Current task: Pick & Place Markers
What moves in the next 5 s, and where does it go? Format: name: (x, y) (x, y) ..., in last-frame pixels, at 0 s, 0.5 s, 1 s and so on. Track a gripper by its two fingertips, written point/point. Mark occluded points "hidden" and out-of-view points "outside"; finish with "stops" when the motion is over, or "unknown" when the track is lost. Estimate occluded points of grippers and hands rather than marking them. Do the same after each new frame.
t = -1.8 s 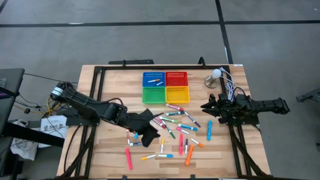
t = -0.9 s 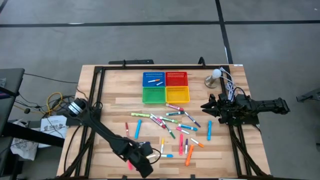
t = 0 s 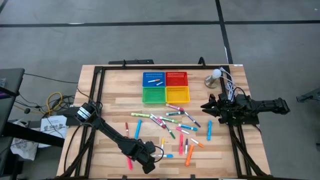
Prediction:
white marker with yellow cap: (148, 157) hidden hidden hidden hidden hidden hidden hidden (156, 74) (159, 66) (158, 74)
robot's left gripper: (147, 156)/(149, 160) (148, 154)/(150, 159) (148, 154)/(149, 158) (148, 154)/(149, 155) (151, 153)/(151, 154) (156, 132)/(157, 134) (158, 106)/(159, 107) (160, 95)/(161, 97) (158, 71)/(159, 73) (160, 66)/(161, 67) (161, 73)/(161, 75)

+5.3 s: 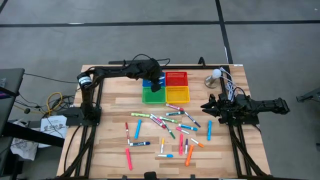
robot's left gripper: (159, 79)/(160, 81) (156, 78)/(156, 80) (155, 82)/(156, 83) (155, 82)/(156, 83) (154, 77)/(156, 82) (150, 63)/(153, 68) (145, 74)/(147, 80) (156, 117)/(159, 121) (157, 139)/(161, 142) (162, 135)/(167, 135) (166, 141)/(171, 141)

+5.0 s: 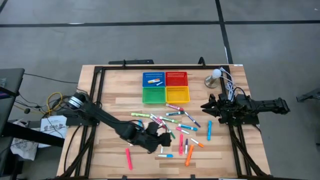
robot's left gripper: (166, 141)/(171, 141) (158, 140)/(164, 141) (160, 142)/(166, 143) (160, 145)/(166, 146) (157, 146)/(163, 147) (157, 145)/(163, 146) (155, 141)/(161, 143) (155, 139)/(161, 141) stops

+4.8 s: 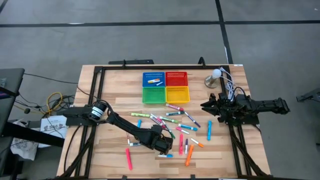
white marker with yellow cap: hidden hidden hidden hidden hidden hidden (158, 94) (157, 85) (155, 72) (154, 64) (153, 63)
robot's left gripper: (156, 138)/(162, 140) (157, 138)/(162, 140) (157, 138)/(161, 140) (157, 138)/(159, 139) (159, 135)/(161, 136) (160, 124)/(162, 125) (158, 100)/(160, 102) (157, 83)/(159, 84) (154, 68)/(156, 70) (154, 62)/(155, 63) (155, 63)/(156, 65)

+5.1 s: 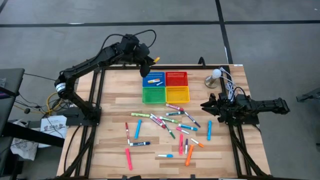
white marker with yellow cap: (153, 63) (152, 71) hidden hidden hidden (146, 82) stops
robot's left gripper: (155, 62)/(155, 64) (154, 70)/(154, 72) (155, 73)/(156, 75) (155, 78)/(156, 80) (161, 84)/(161, 86) (162, 108)/(161, 110) (159, 125)/(159, 126) (152, 134)/(152, 136) (148, 133)/(148, 135) (148, 135)/(148, 136) (149, 132)/(149, 134)
robot's right gripper: (201, 109)/(200, 106) (201, 109)/(200, 106) (201, 109)/(200, 106) (201, 108)/(200, 106) (202, 108)/(200, 106) (202, 108)/(200, 106) (204, 112)/(202, 109) (205, 117)/(203, 115) (200, 133)/(199, 130) (202, 147)/(202, 144) (199, 149)/(200, 146)

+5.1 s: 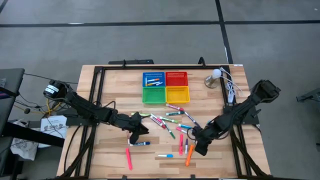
robot's left gripper: (149, 131)/(149, 133) (149, 130)/(149, 132) (150, 129)/(150, 131) (150, 129)/(150, 131) (150, 129)/(150, 131) (150, 129)/(150, 131) (151, 128)/(151, 130) (151, 128)/(151, 130) (151, 126)/(151, 128) (152, 121)/(153, 123) (153, 116)/(153, 118)
robot's right gripper: (199, 149)/(200, 146) (198, 147)/(200, 144) (198, 145)/(200, 142) (198, 144)/(199, 142) (198, 144)/(199, 142) (197, 141)/(197, 139) (196, 141)/(196, 140) (192, 137)/(194, 133) (194, 139)/(196, 136) (195, 136)/(196, 133) (196, 134)/(197, 133)

